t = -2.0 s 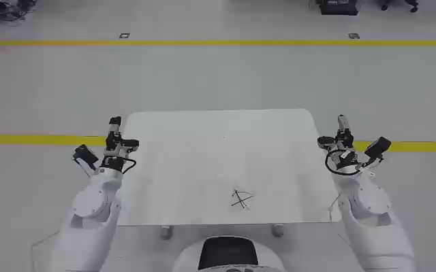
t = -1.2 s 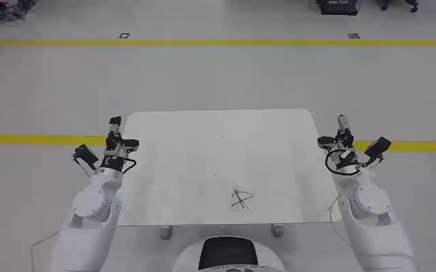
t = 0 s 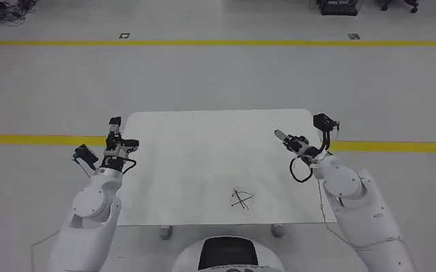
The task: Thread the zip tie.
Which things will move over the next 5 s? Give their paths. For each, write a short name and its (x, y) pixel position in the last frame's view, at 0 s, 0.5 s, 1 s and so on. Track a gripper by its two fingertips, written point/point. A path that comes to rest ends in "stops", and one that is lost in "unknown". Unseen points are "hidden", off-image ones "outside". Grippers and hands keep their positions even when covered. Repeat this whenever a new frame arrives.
robot's right gripper: (274, 131)/(296, 142) (256, 145)/(285, 146) (250, 155)/(281, 147) (241, 175)/(270, 159) (232, 187)/(258, 165) (225, 193)/(250, 172) (227, 199)/(253, 177) (227, 203)/(255, 183) (227, 203)/(254, 183) (228, 206)/(254, 184) (228, 207)/(253, 185)

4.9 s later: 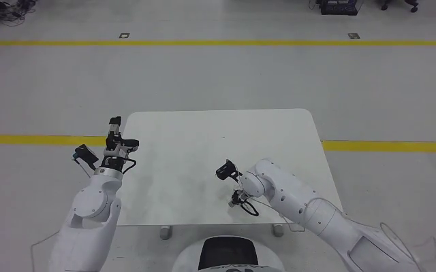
robot's right gripper: (228, 207)/(253, 185) (229, 207)/(254, 185) (229, 208)/(254, 185) (235, 203)/(252, 189) (235, 201)/(247, 190) (234, 201)/(244, 193) (236, 200)/(241, 196) (237, 201)/(241, 198) (238, 200)/(240, 199) (239, 198)/(239, 198) (241, 195)/(241, 195)

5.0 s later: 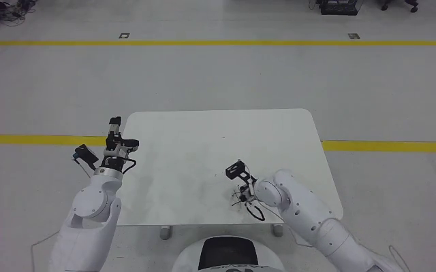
black zip tie: (240, 197) (238, 195) (239, 193) (240, 190) (241, 186) (245, 181) (249, 175) (250, 167) (250, 163) stops
robot's left gripper: (132, 142)/(116, 118) (132, 142)/(116, 118) (132, 142)/(116, 118) (132, 142)/(116, 118) (132, 142)/(116, 118) (132, 142)/(116, 118) (132, 142)/(116, 118) (132, 142)/(116, 118) (132, 142)/(116, 118) (147, 143)/(137, 119) (164, 149)/(162, 126)
robot's right gripper: (241, 195)/(241, 195) (242, 192)/(242, 192) (236, 193)/(237, 193) (238, 191)/(238, 191) (239, 184)/(240, 184) (247, 175)/(247, 175) (247, 175)/(247, 175) (250, 162)/(250, 162) (250, 160)/(250, 160) (249, 160)/(249, 160) (247, 163)/(247, 163)

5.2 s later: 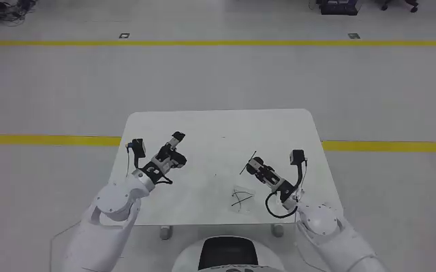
black zip tie: (248, 163) (249, 162) (249, 161) (245, 158) (243, 156) (241, 155) (240, 155) stops
robot's left gripper: (181, 157)/(180, 134) (201, 164)/(208, 141) (214, 168)/(218, 146) (223, 169)/(226, 147) (227, 166)/(226, 145) (227, 168)/(229, 148) (228, 169)/(228, 149) (227, 168)/(228, 148) (229, 169)/(232, 150) (228, 167)/(230, 148) (232, 163)/(233, 151)
robot's right gripper: (248, 160)/(248, 160) (251, 160)/(251, 160) (247, 157)/(247, 157) (244, 157)/(244, 157) (243, 153)/(243, 153) (243, 152)/(243, 152) (242, 152)/(242, 152) stops

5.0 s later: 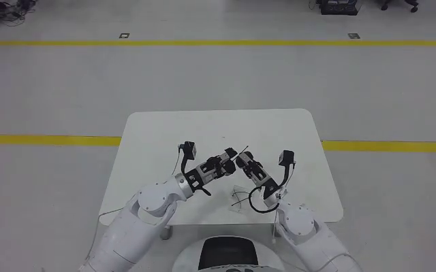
black zip tie: (238, 155) (237, 155) (237, 155) (238, 154) (236, 154) (228, 154) (224, 157) (220, 168) (221, 172) (222, 177) (225, 177)
robot's left gripper: (232, 163)/(233, 151) (232, 160)/(233, 151) (233, 158)/(234, 154) (234, 158)/(234, 156) (234, 158)/(234, 158) (227, 154)/(227, 154) (221, 158)/(221, 158) (217, 166)/(217, 166) (217, 174)/(217, 174) (217, 177)/(217, 177) (221, 178)/(221, 177)
robot's right gripper: (239, 153)/(239, 153) (240, 152)/(240, 152) (239, 152)/(238, 152) (239, 152)/(239, 152) (241, 152)/(240, 152) (257, 146)/(250, 159) (264, 151)/(252, 167) (262, 161)/(248, 178) (261, 167)/(249, 182) (262, 174)/(247, 190) (263, 170)/(248, 188)

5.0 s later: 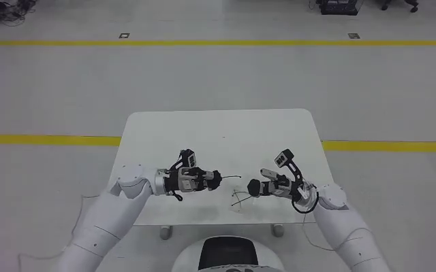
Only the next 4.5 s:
black zip tie: (225, 177) (228, 177) (233, 177) (234, 176) (236, 177) (236, 177) (236, 177) (238, 179) stops
robot's left gripper: (221, 178)/(221, 177) (223, 178)/(223, 178) (228, 176)/(228, 176) (230, 177)/(230, 177) (231, 178)/(231, 177) (231, 178)/(231, 177) (231, 178)/(231, 177) (234, 181)/(234, 181) stops
robot's right gripper: (263, 170)/(248, 188) (266, 167)/(247, 186) (265, 168)/(245, 187) (264, 166)/(245, 186) (268, 163)/(247, 183) (267, 162)/(246, 183) (266, 162)/(246, 183) (267, 161)/(248, 183) (263, 168)/(249, 186) (254, 174)/(250, 179)

